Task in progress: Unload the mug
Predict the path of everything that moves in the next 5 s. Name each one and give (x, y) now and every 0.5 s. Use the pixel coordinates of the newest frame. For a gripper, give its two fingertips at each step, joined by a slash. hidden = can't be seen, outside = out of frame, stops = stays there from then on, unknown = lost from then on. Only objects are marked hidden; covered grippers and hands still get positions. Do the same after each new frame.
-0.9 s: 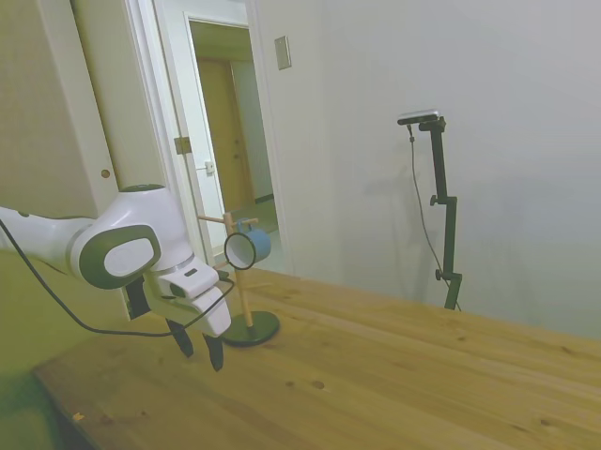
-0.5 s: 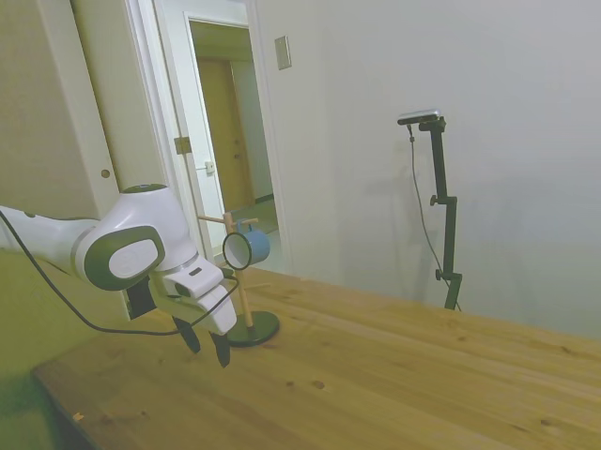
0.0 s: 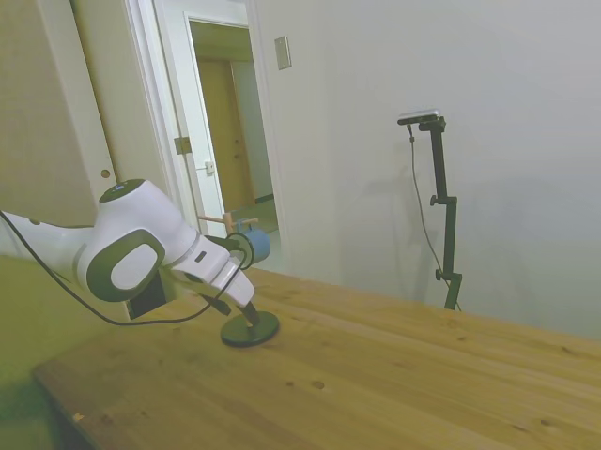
blue mug: (247, 248) (248, 248) (248, 248) (249, 248) (249, 247) (246, 247) (250, 244) (256, 242) (264, 240) (262, 258) (242, 317)
gripper: (257, 319)/(230, 309) (271, 275)/(245, 272) (271, 259)/(247, 260) (272, 252)/(248, 253) (267, 254)/(249, 255) (260, 257)/(254, 257) (259, 251)/(259, 251) (271, 243)/(271, 243) (279, 241)/(279, 241) (276, 264)/(276, 264) (255, 322)/(255, 322)

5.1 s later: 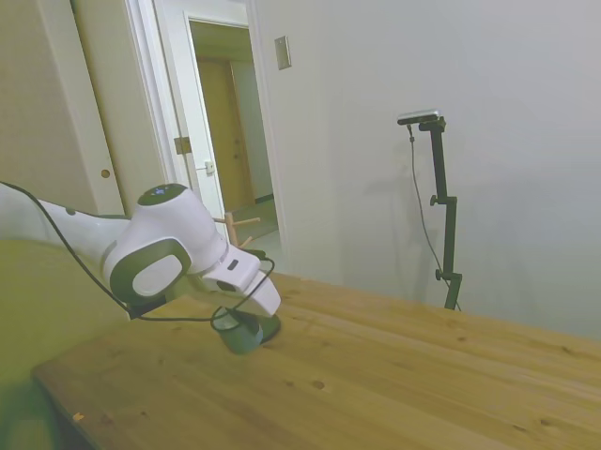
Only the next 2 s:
blue mug: (238, 329) (245, 364) (253, 366) stops
gripper: (256, 335)/(256, 335) (262, 367)/(262, 367) (271, 370)/(271, 370) (275, 369)/(275, 369) (276, 369)/(274, 369)

